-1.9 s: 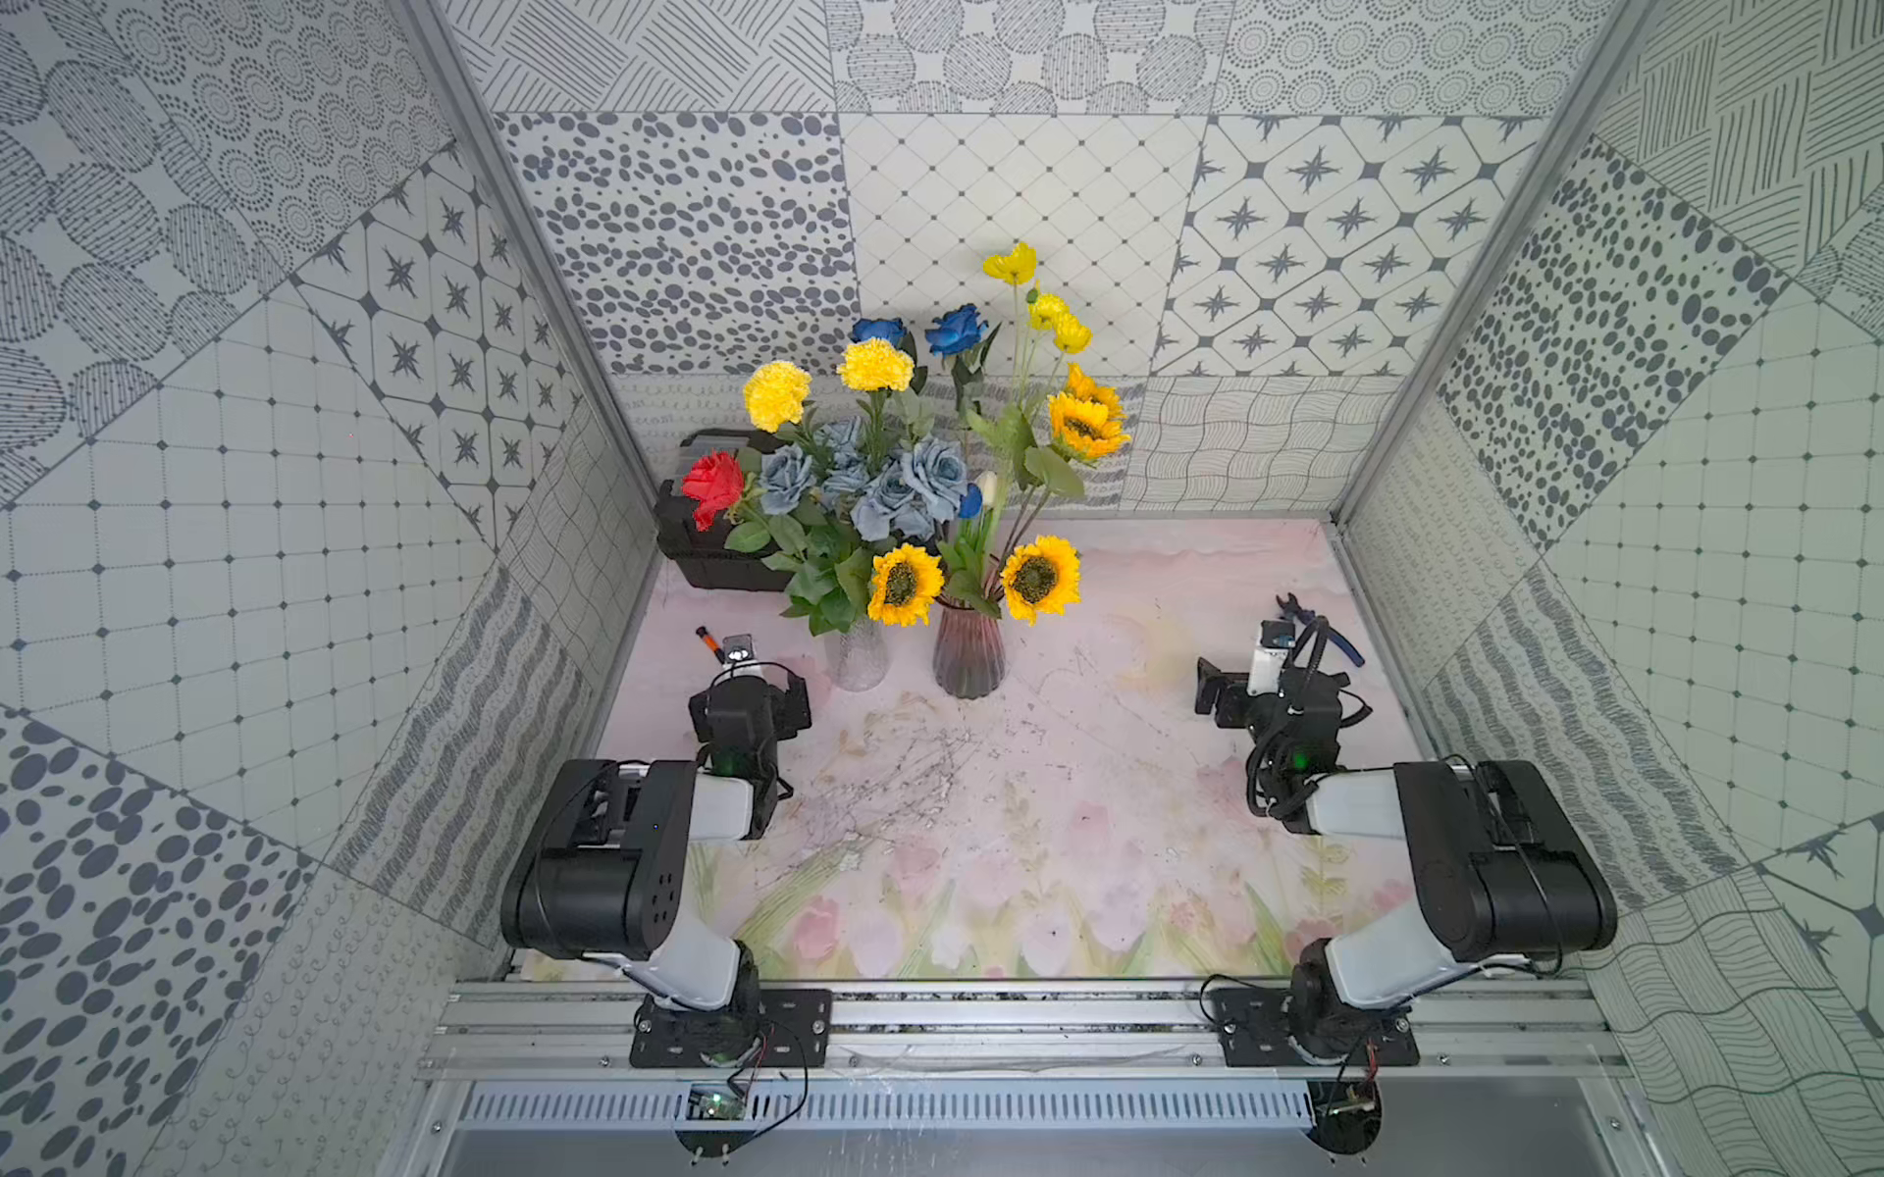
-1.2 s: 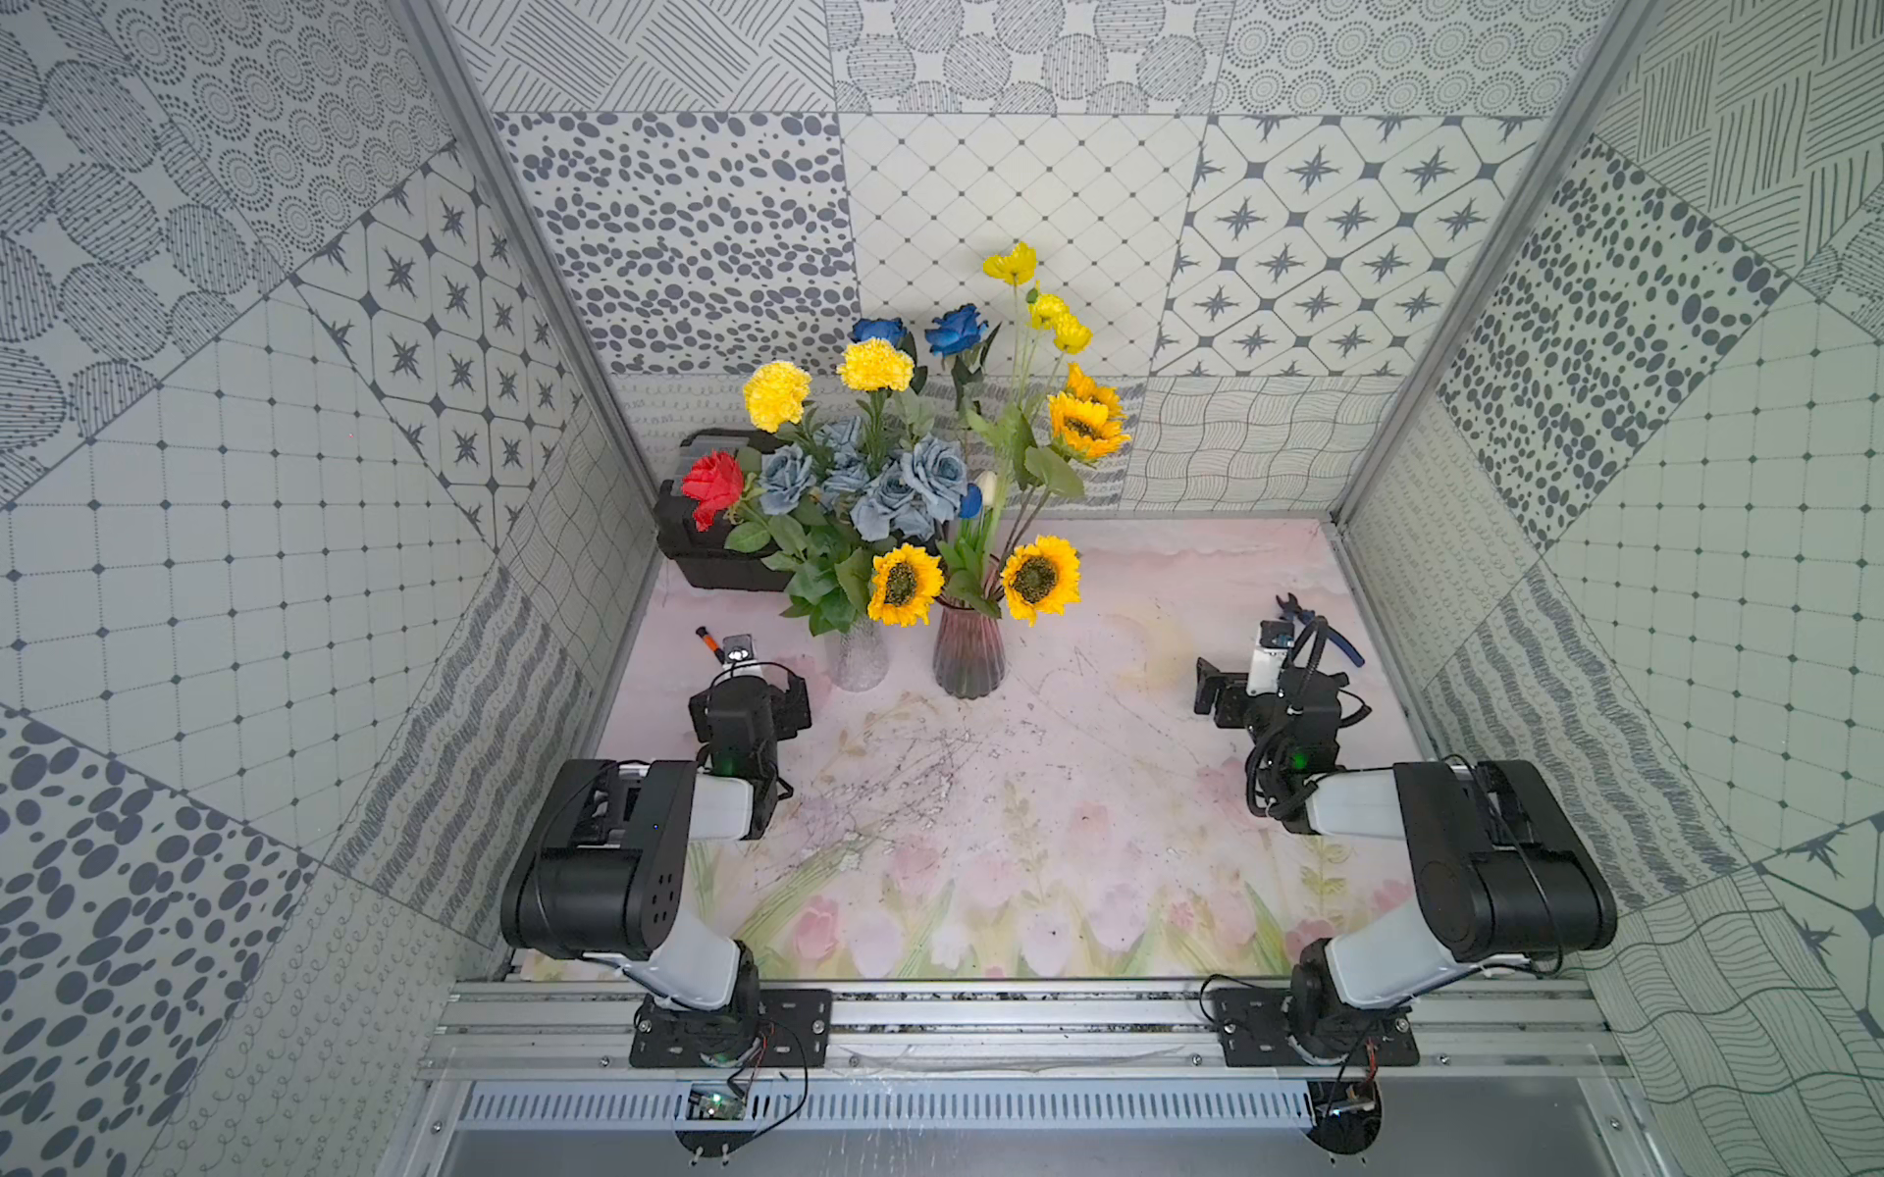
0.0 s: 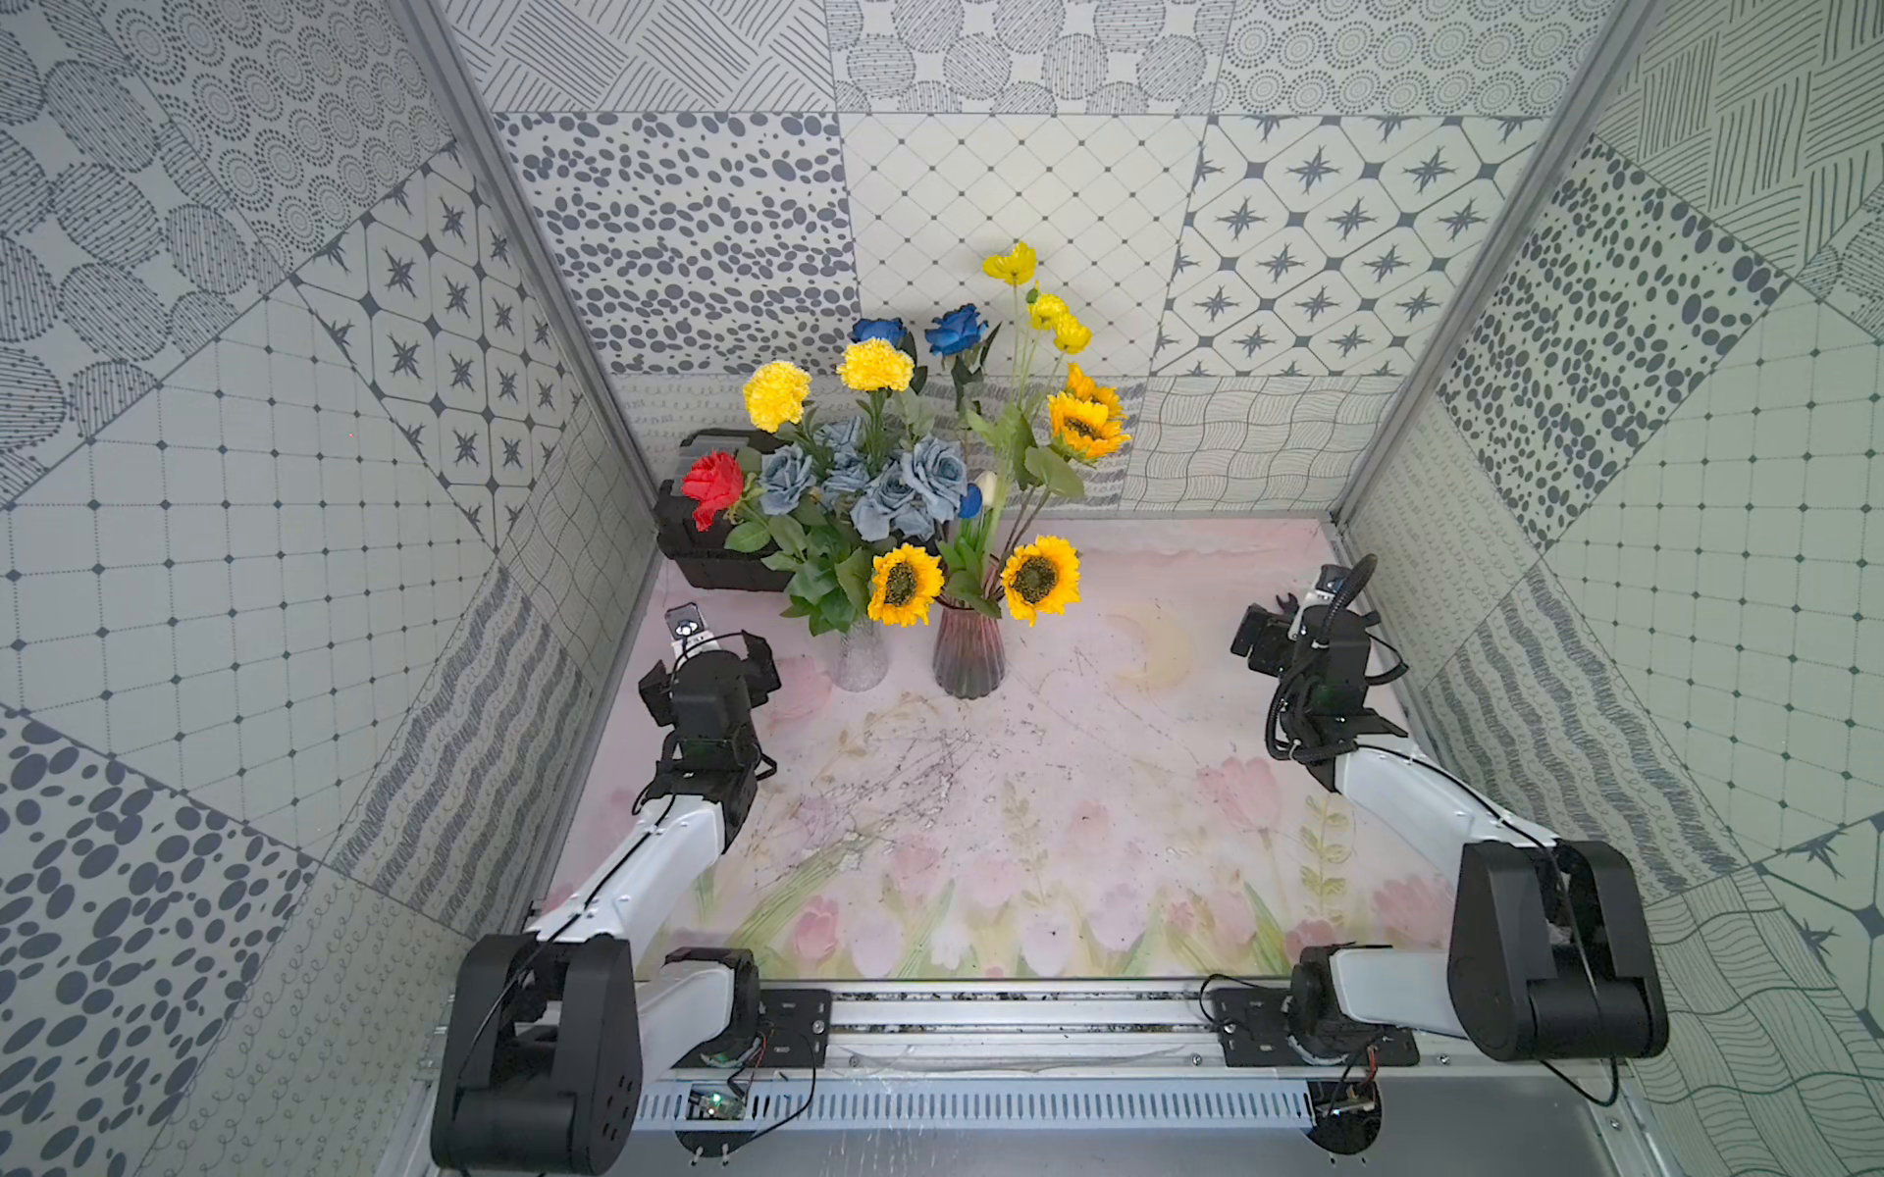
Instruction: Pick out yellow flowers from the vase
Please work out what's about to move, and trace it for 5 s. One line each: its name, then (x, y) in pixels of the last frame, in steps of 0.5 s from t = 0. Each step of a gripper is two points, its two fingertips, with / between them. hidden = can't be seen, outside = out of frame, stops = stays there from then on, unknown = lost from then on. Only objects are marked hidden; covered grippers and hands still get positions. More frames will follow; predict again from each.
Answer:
short-stemmed sunflower: (913, 591) (913, 591) (913, 591) (913, 591) (913, 591) (913, 591) (912, 591) (904, 580) (892, 556) (880, 544) (864, 537)
robot's left gripper: (666, 662)/(743, 636) (669, 613)/(759, 588) (750, 619)/(840, 630) (781, 642)/(863, 660) (786, 638)/(860, 652) (806, 597)/(883, 616) (821, 566)/(889, 587) (849, 558)/(880, 568) (859, 548)/(871, 552) (857, 541)/(861, 543) (843, 533)/(846, 534)
robot's right gripper: (1254, 608)/(1328, 629) (1241, 608)/(1314, 629) (1216, 616)/(1285, 634) (1201, 614)/(1267, 633) (1197, 616)/(1263, 635) (1189, 622)/(1253, 640) stops

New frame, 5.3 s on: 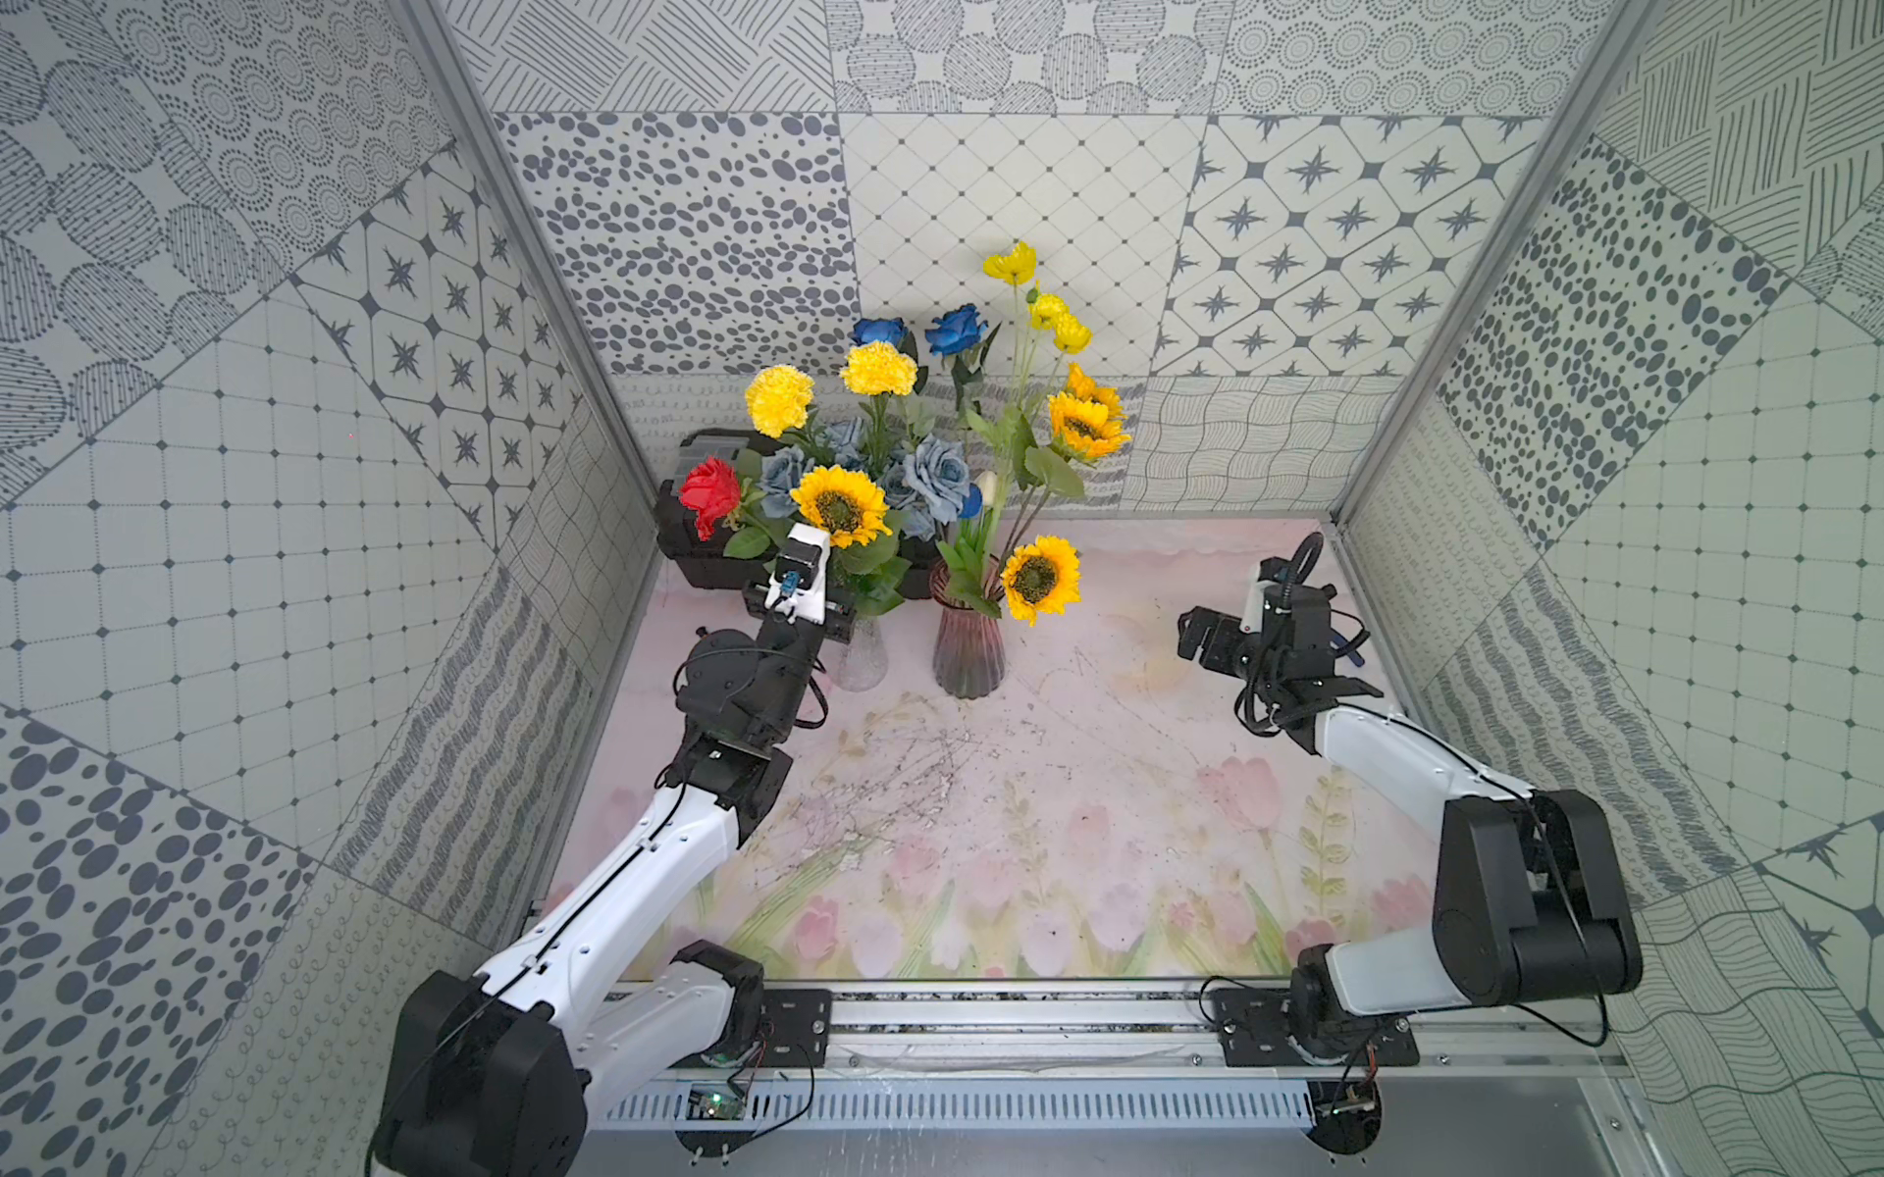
short-stemmed sunflower: (854, 533) (841, 528) (840, 538) (864, 565) (924, 608) (941, 611) (965, 590) (1166, 512) (1269, 514) (1153, 595) (1118, 624)
robot's left gripper: (831, 527)/(834, 528) (804, 496)/(807, 497) (786, 478)/(790, 479) (850, 578)/(853, 580) (911, 608)/(913, 610) (936, 622)/(937, 624) (914, 599)/(958, 653) (859, 595)/(926, 634) (843, 596)/(918, 618) stops
robot's right gripper: (1180, 619)/(1242, 637) (1177, 616)/(1239, 633) (1171, 597)/(1240, 603) (1052, 687)/(1092, 631) (931, 764)/(954, 700) (929, 718)/(936, 702) (937, 702)/(939, 698) (1108, 573)/(1112, 571) (1202, 609)/(1206, 610) (1125, 694)/(1128, 695) (1114, 701)/(1122, 702)

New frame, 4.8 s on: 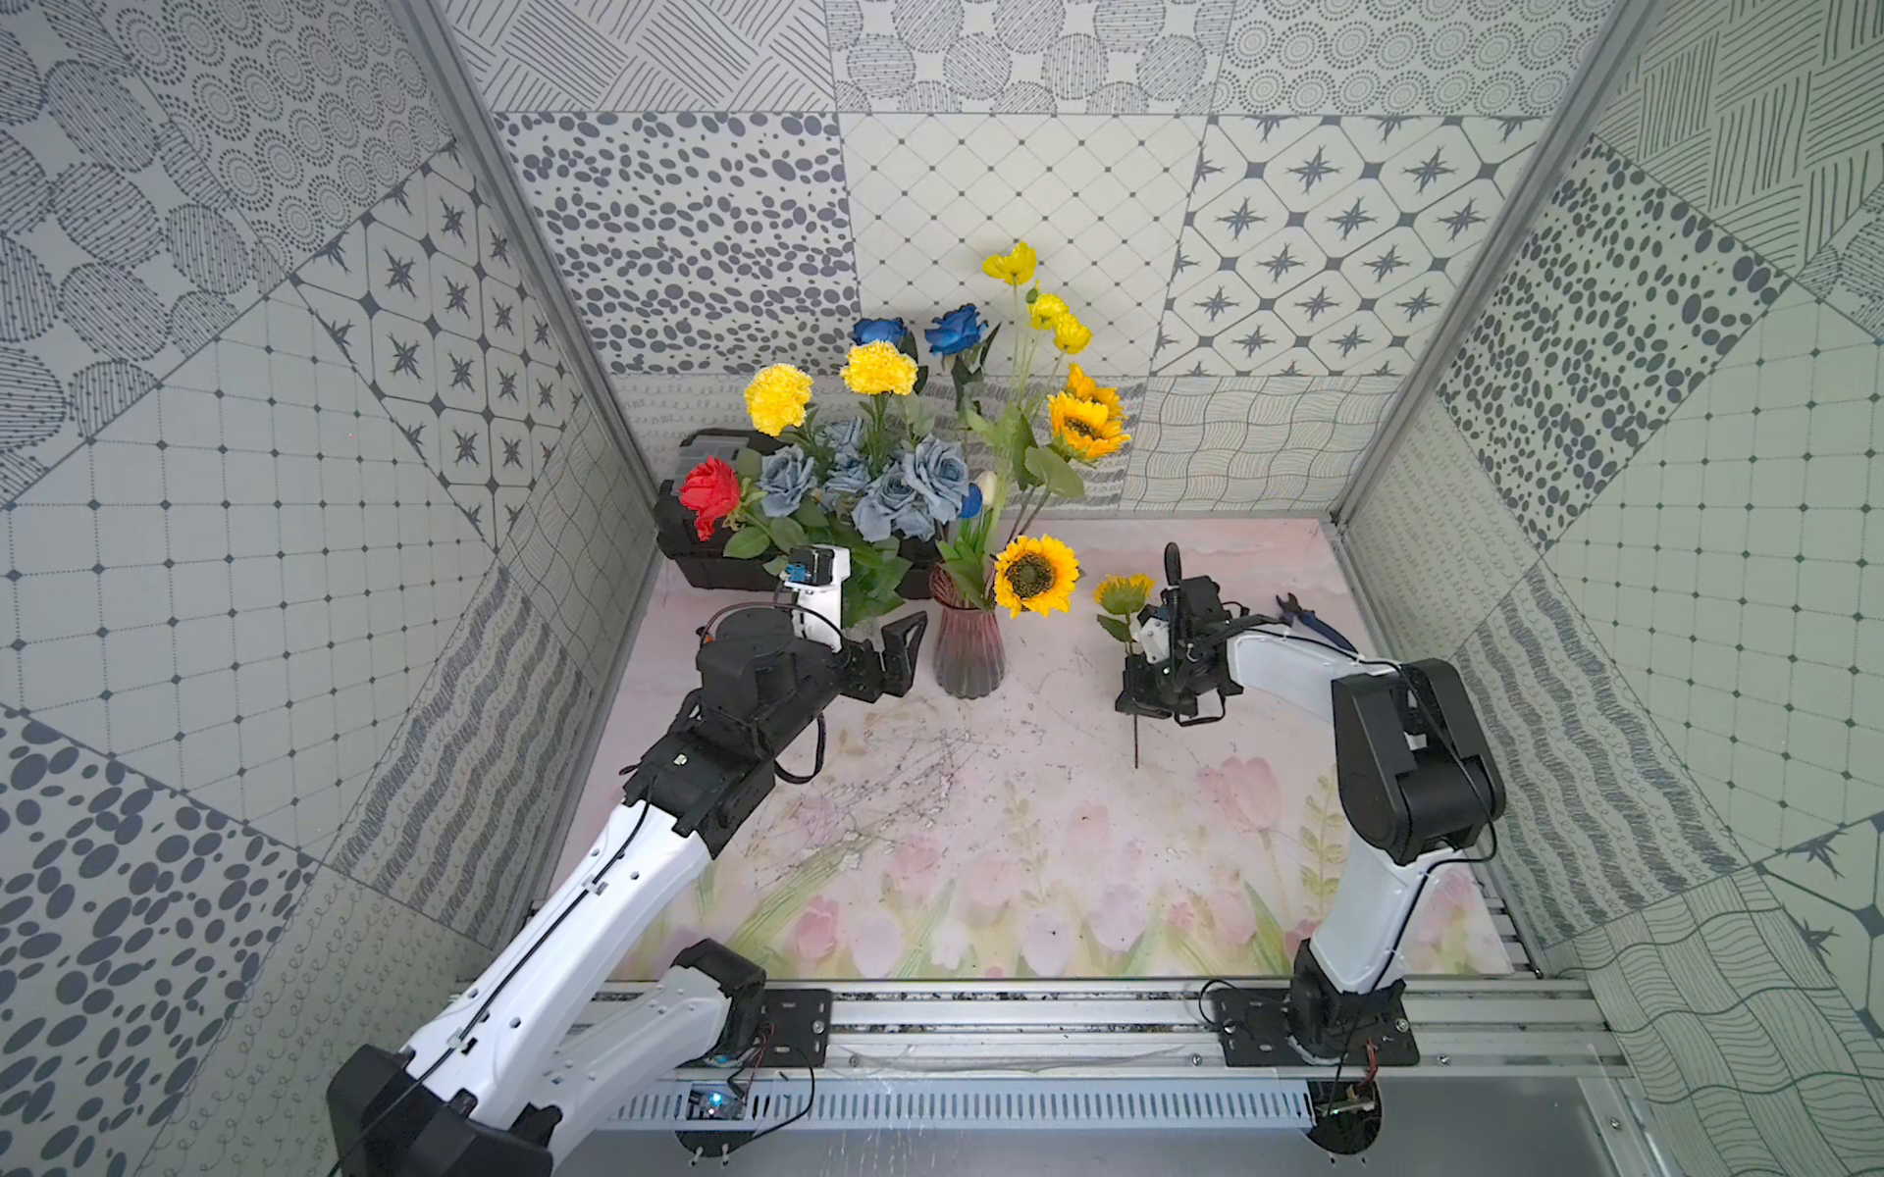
short-stemmed sunflower: (1030, 580) (1030, 580) (1030, 580) (1030, 580) (1030, 580) (1032, 577) (1036, 562) (1027, 553) (1030, 559) (1027, 550) (1018, 541)
robot's left gripper: (848, 600)/(923, 617) (847, 601)/(921, 617) (846, 603)/(921, 618) (888, 606)/(957, 631) (934, 593)/(997, 627) (957, 569)/(1018, 605) (985, 556)/(1021, 577) (994, 555)/(1018, 570) (996, 550)/(1029, 571) (1014, 548)/(1027, 556) (1014, 552)/(1021, 556)
robot's right gripper: (1118, 706)/(1121, 706) (1108, 700)/(1129, 704) (1106, 688)/(1165, 696) (1115, 666)/(1174, 674) stops

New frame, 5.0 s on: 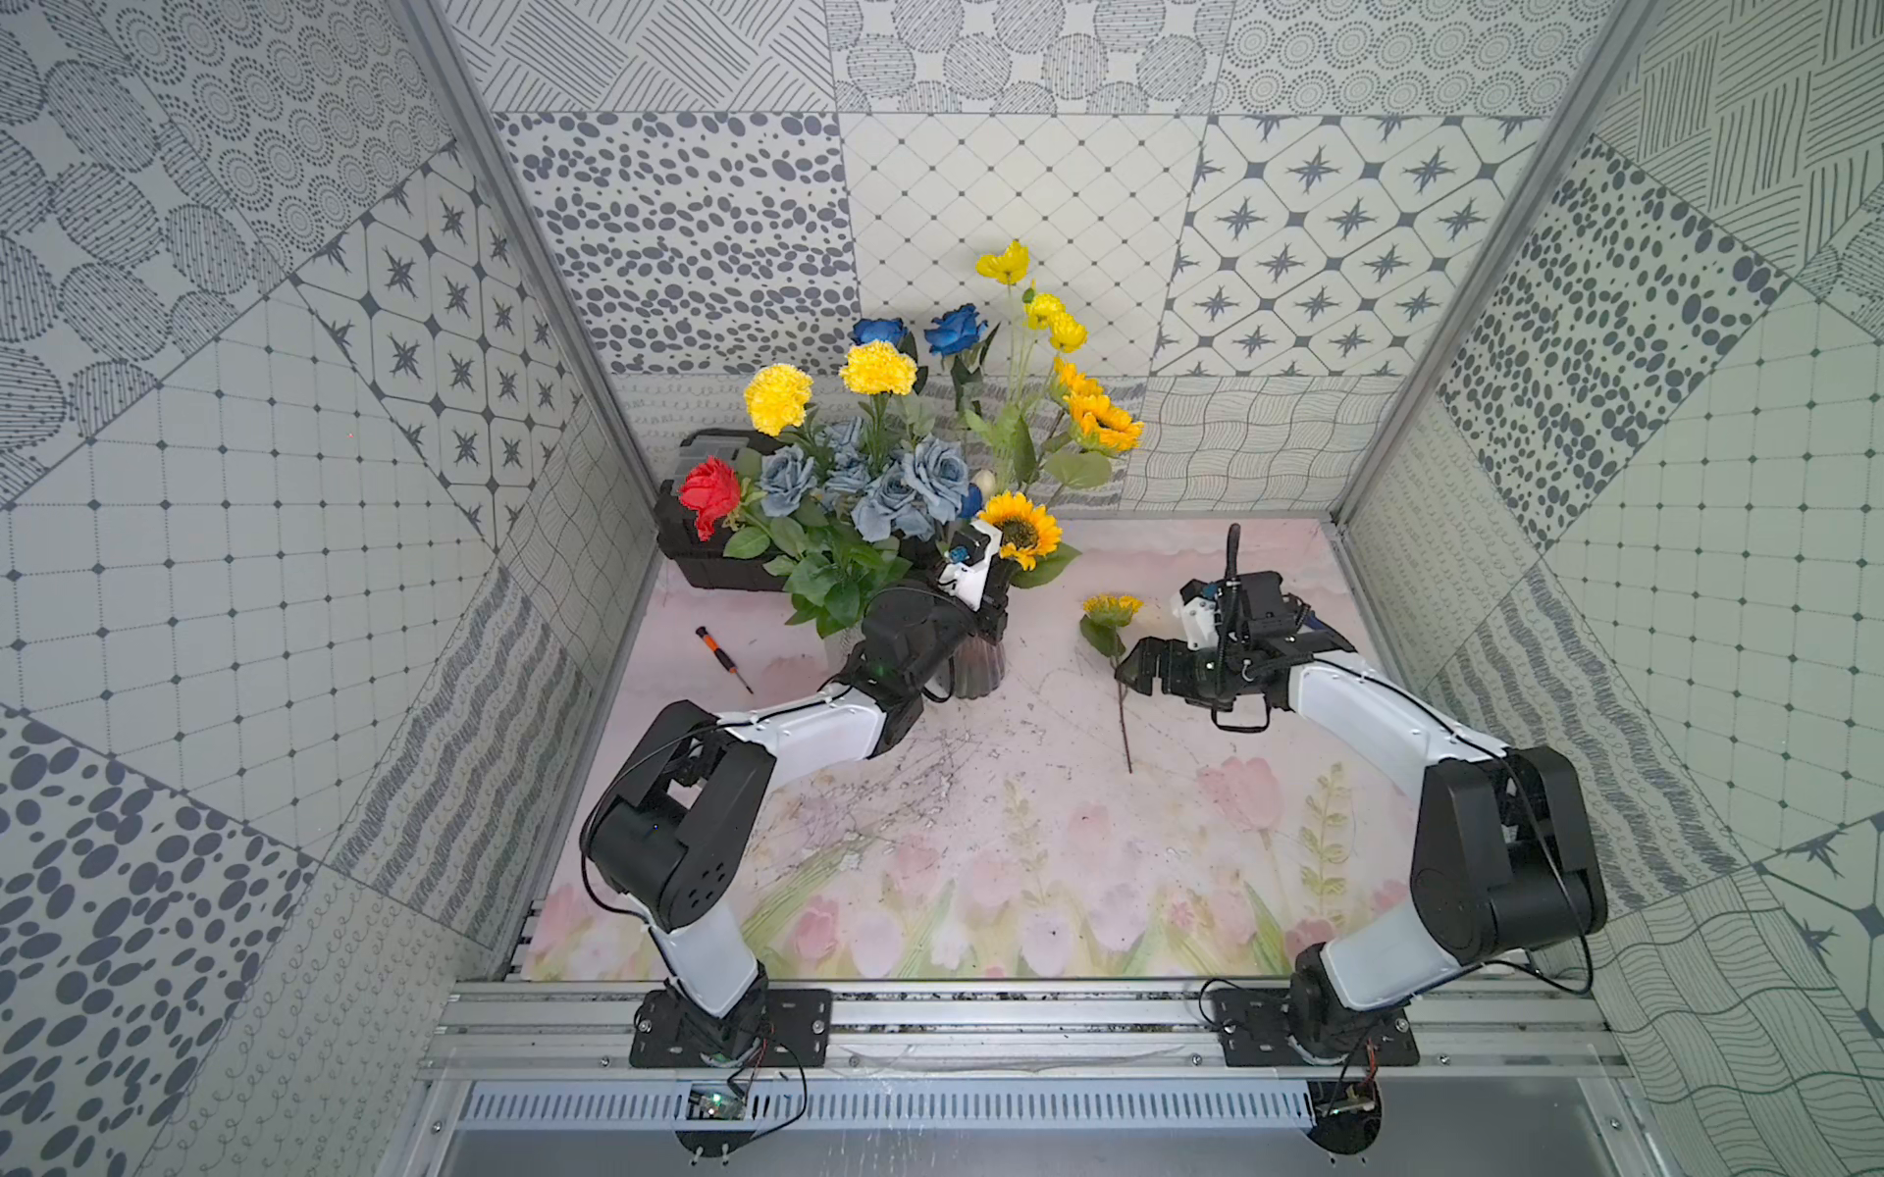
short-stemmed sunflower: (1018, 541) (997, 529) (956, 512) (923, 547) (944, 627) (952, 624) (997, 604) (1104, 577) (1216, 568) (1154, 609) (1163, 628)
robot's left gripper: (1014, 552)/(1021, 556) (998, 536)/(1005, 541) (964, 494)/(972, 499) (932, 542)/(941, 550) (954, 627)/(961, 632) (958, 619)/(965, 623) (933, 607)/(975, 639) (847, 607)/(919, 625) (791, 638)/(875, 640) stops
robot's right gripper: (1118, 673)/(1173, 687) (1116, 671)/(1170, 686) (1107, 658)/(1160, 661) (1032, 691)/(1062, 650) (949, 757)/(963, 717) (942, 724)/(944, 719) (953, 705)/(955, 702) (1078, 666)/(1081, 664) (1178, 641)/(1181, 642) (1143, 684)/(1146, 685) (1142, 702)/(1158, 706)

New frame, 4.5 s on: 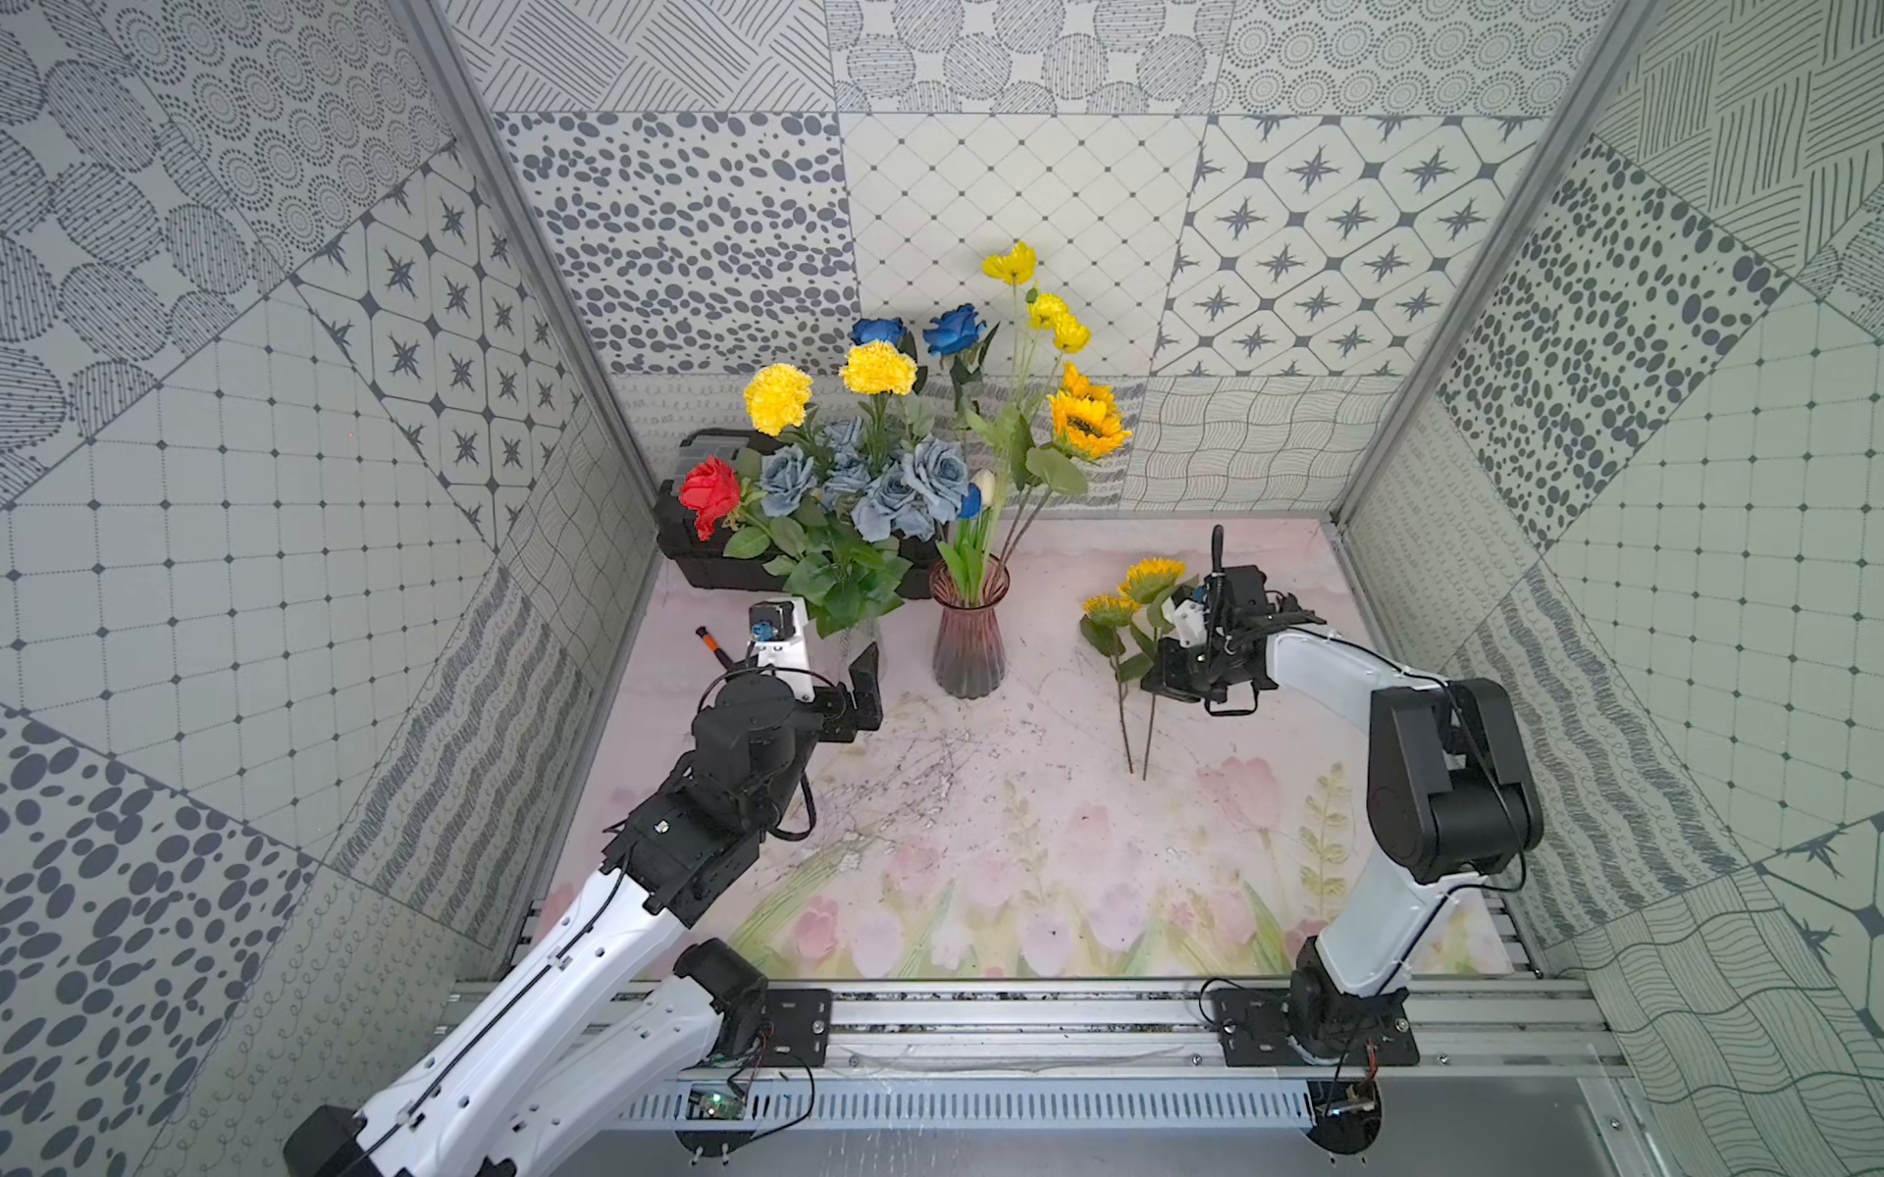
short-stemmed sunflower: (1154, 609) (1163, 628) (1172, 647) stops
long-stemmed sunflower: (1069, 462) (1069, 462) (1069, 462) (1069, 462) (1069, 462) (1070, 462) (1075, 460) (1076, 457) (1076, 448) (1083, 420) (1122, 368)
robot's left gripper: (787, 646)/(871, 647) (800, 647)/(882, 651) (809, 646)/(891, 652) (829, 643)/(909, 654) (816, 622)/(900, 631) (802, 632)/(887, 642) stops
robot's right gripper: (1143, 684)/(1146, 685) (1142, 702)/(1157, 706) (1135, 693)/(1178, 705) (1134, 667)/(1179, 674) (1032, 614)/(1075, 597) (1011, 577)/(1048, 567) (1004, 538)/(1031, 532) (1014, 535)/(1025, 533) (1019, 526)/(1022, 525) (1019, 516)/(1022, 515) (1022, 476)/(1025, 475)

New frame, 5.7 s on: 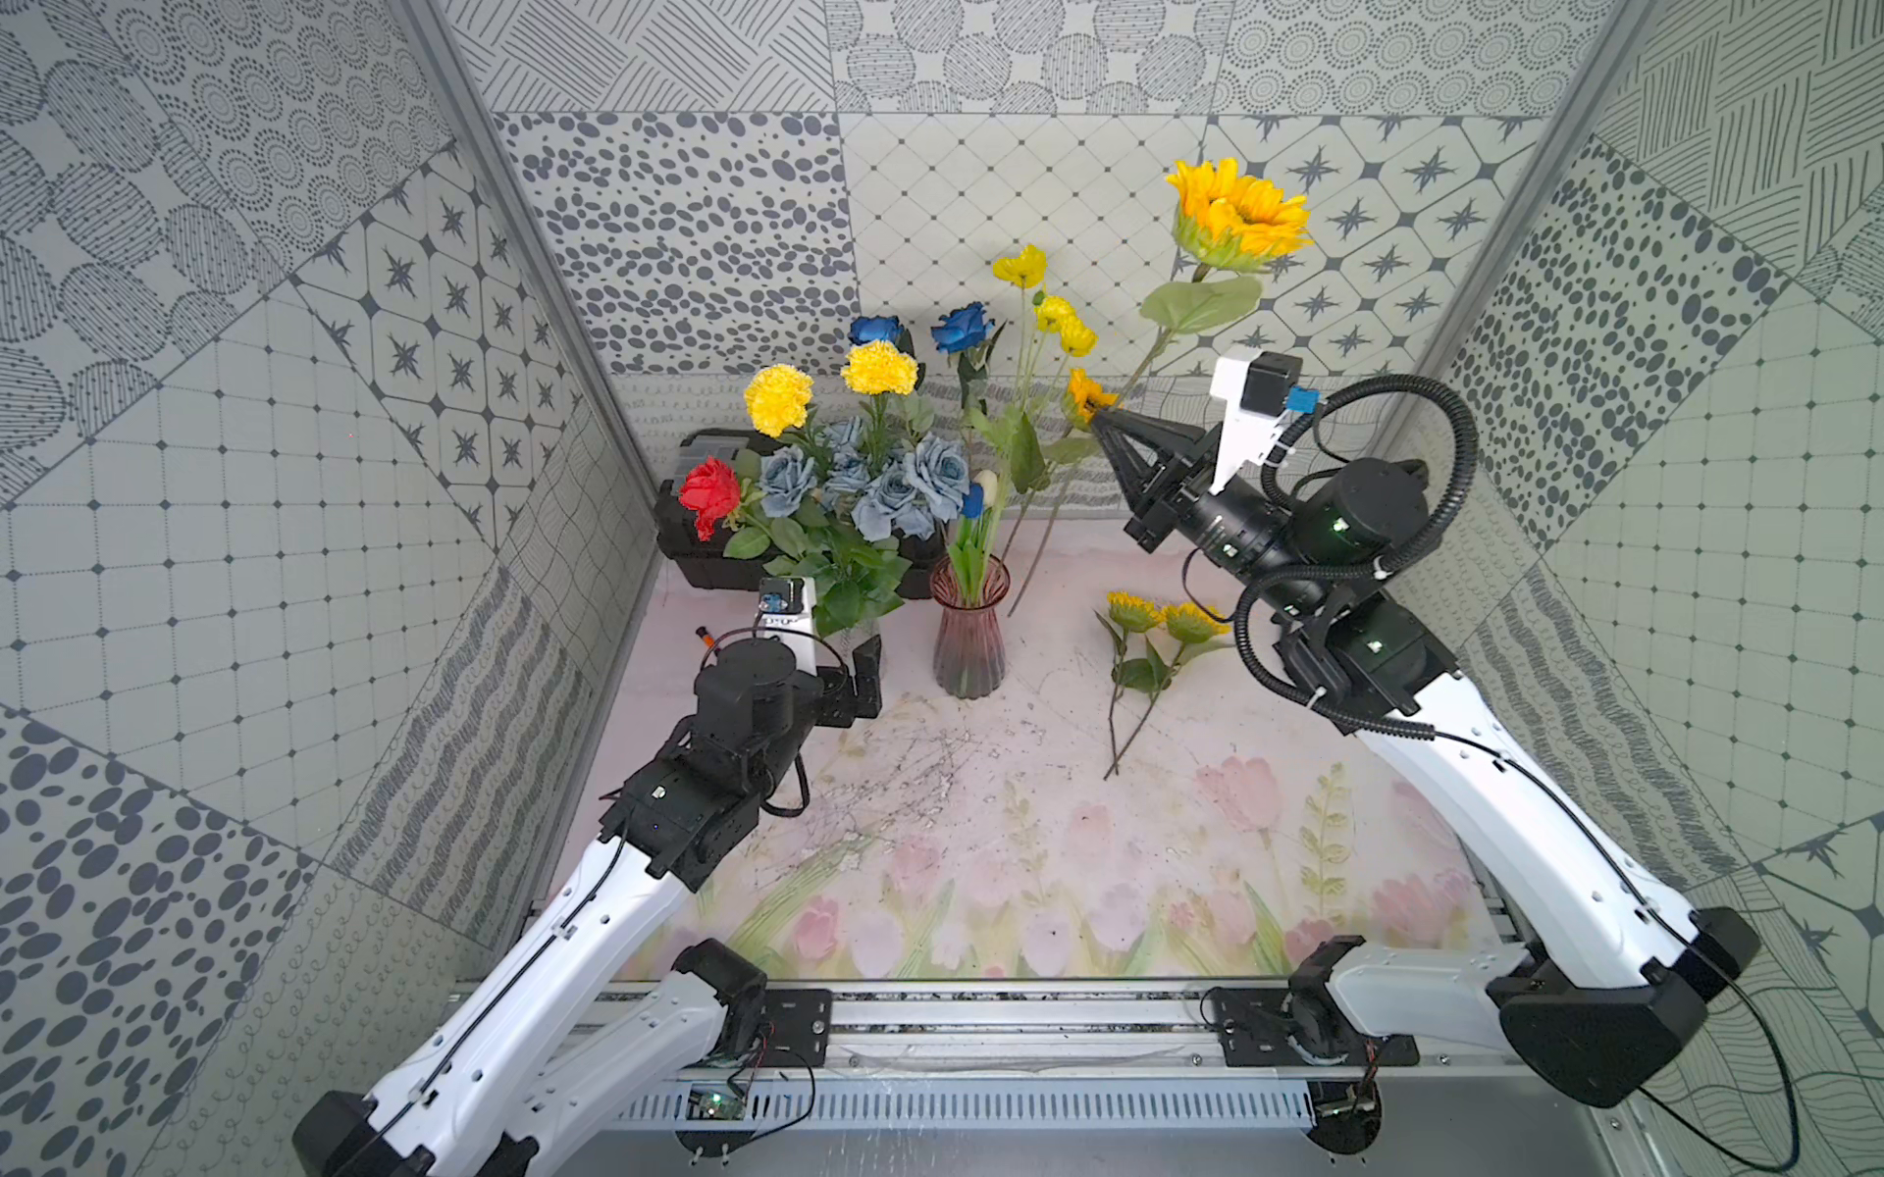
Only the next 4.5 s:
long-stemmed sunflower: (1207, 274) (1222, 386) (1174, 541) (1162, 578) (1152, 606) (1148, 621) stops
robot's right gripper: (1096, 415)/(1099, 413) (1169, 501)/(1171, 502) (1147, 599)/(1148, 600) (1142, 638)/(1144, 639) (1136, 652)/(1137, 654) (1133, 651)/(1148, 664) (1131, 640)/(1181, 668) (1154, 593)/(1215, 610) (1041, 594)/(1101, 578) (1012, 574)/(1057, 561)

